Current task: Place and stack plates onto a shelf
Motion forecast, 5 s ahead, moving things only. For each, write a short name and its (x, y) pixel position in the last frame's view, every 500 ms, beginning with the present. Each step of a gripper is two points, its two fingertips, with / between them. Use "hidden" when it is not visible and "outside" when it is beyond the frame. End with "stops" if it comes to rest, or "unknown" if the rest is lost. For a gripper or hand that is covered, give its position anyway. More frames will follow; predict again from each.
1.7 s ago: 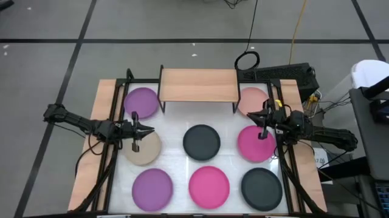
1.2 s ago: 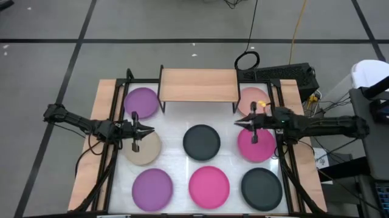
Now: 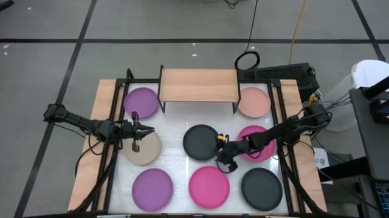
dark gray plate: (202, 142) (204, 136) (209, 104) (213, 77) (215, 80) stops
robot's left gripper: (155, 129)/(155, 131) (155, 129)/(155, 131) (155, 129)/(155, 131) (155, 129)/(155, 131) (155, 129)/(155, 131) (155, 129)/(155, 131) (155, 129)/(155, 131) (155, 129)/(155, 131) (154, 128)/(154, 130) (145, 120)/(145, 122) (143, 120)/(143, 122)
robot's right gripper: (214, 159)/(211, 152) (213, 152)/(212, 150) (208, 136)/(208, 136) (211, 92)/(211, 92) (214, 97)/(214, 97) (214, 100)/(214, 96) (221, 104)/(222, 97) (231, 123)/(232, 117) (233, 123)/(234, 116) stops

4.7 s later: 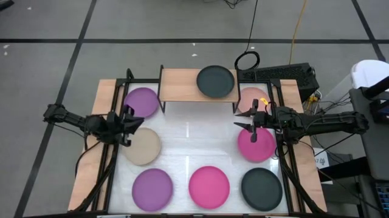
purple plate: (141, 103) (141, 103) (141, 103) (141, 103) (141, 103) (141, 103) (143, 102) (143, 102) (141, 100) (134, 96) (126, 92)
robot's left gripper: (144, 120)/(144, 121) (142, 115)/(142, 116) (152, 107)/(153, 109) (145, 106)/(146, 107) (136, 98)/(138, 99) (140, 114)/(141, 115) (143, 115)/(146, 118) (140, 114)/(145, 119) (138, 112)/(143, 117) (142, 115)/(143, 115) (140, 103)/(140, 103)

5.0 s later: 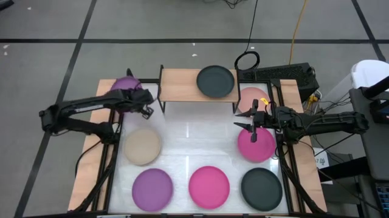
purple plate: (126, 92) (161, 84) (196, 77) (217, 75) (217, 80) stops
light pink plate: (253, 102) (253, 102) (253, 102) (253, 102) (253, 102) (253, 102) (253, 102) (253, 102) (253, 102) (254, 100) (252, 89)
robot's left gripper: (140, 103)/(140, 103) (166, 76)/(166, 76) (208, 87)/(208, 87) (211, 91)/(211, 92) (208, 83)/(209, 90) (194, 94)/(195, 102) (186, 108)/(188, 115) (186, 107)/(188, 115) (187, 110)/(188, 118) stops
robot's right gripper: (234, 122)/(235, 116) (239, 119)/(239, 113) (244, 117)/(244, 110) (244, 118)/(244, 111) (243, 118)/(244, 112) (243, 119)/(244, 113) (244, 120)/(246, 115) (245, 116)/(248, 112) (245, 114)/(248, 110) (246, 114)/(247, 113) (248, 99)/(248, 99)

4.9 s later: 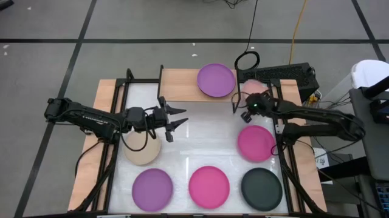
light pink plate: (253, 95) (246, 62) (232, 70) (219, 78) stops
beige plate: (142, 146) (142, 146) (142, 146) (142, 146) (142, 146) (142, 146) (142, 146) (142, 146) (142, 146) (143, 139) (165, 134)
robot's left gripper: (187, 111)/(188, 119) (186, 107)/(188, 114) (186, 105)/(188, 113) (186, 106)/(188, 113) (185, 105)/(188, 112) (170, 119)/(173, 124) (155, 139)/(160, 143) (155, 147)/(159, 151) (154, 148)/(159, 152) (156, 150)/(156, 150) (169, 150)/(169, 150)
robot's right gripper: (247, 105)/(248, 105) (241, 81)/(241, 81) (219, 91)/(219, 91) (218, 95)/(219, 91) (227, 103)/(228, 96) (236, 124)/(236, 116) (235, 129)/(235, 121) stops

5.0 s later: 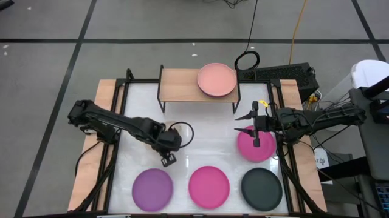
beige plate: (165, 134) (184, 130) (196, 101) (209, 68) (213, 66) (215, 72) (217, 77) stops
robot's left gripper: (169, 150)/(169, 150) (179, 147)/(179, 147) (187, 121)/(187, 121) (202, 84)/(202, 84) (209, 88)/(209, 89) (207, 87)/(206, 92) (207, 85)/(207, 94) (194, 96)/(196, 106) (191, 112)/(192, 121) stops

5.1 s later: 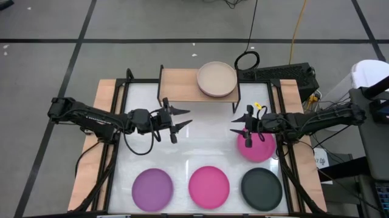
hot pink plate: (256, 144) (256, 144) (256, 144) (256, 144) (256, 144) (255, 141) (254, 138) (254, 136) (250, 133) (232, 131) (217, 128)
robot's left gripper: (190, 112)/(192, 120) (190, 112)/(192, 120) (190, 112)/(192, 120) (191, 112)/(192, 121) (191, 112)/(192, 121) (191, 112)/(192, 121) (191, 112)/(192, 121) (191, 113)/(192, 121) (191, 113)/(192, 121) (190, 112)/(192, 120) (185, 106)/(187, 114)
robot's right gripper: (230, 129)/(231, 122) (232, 129)/(233, 122) (233, 130)/(234, 123) (236, 137)/(236, 131) (242, 141)/(244, 135) (240, 151)/(241, 145) (242, 152)/(243, 147) (243, 152)/(244, 146) (245, 147)/(245, 146) (235, 149)/(235, 149) (217, 137)/(217, 137)

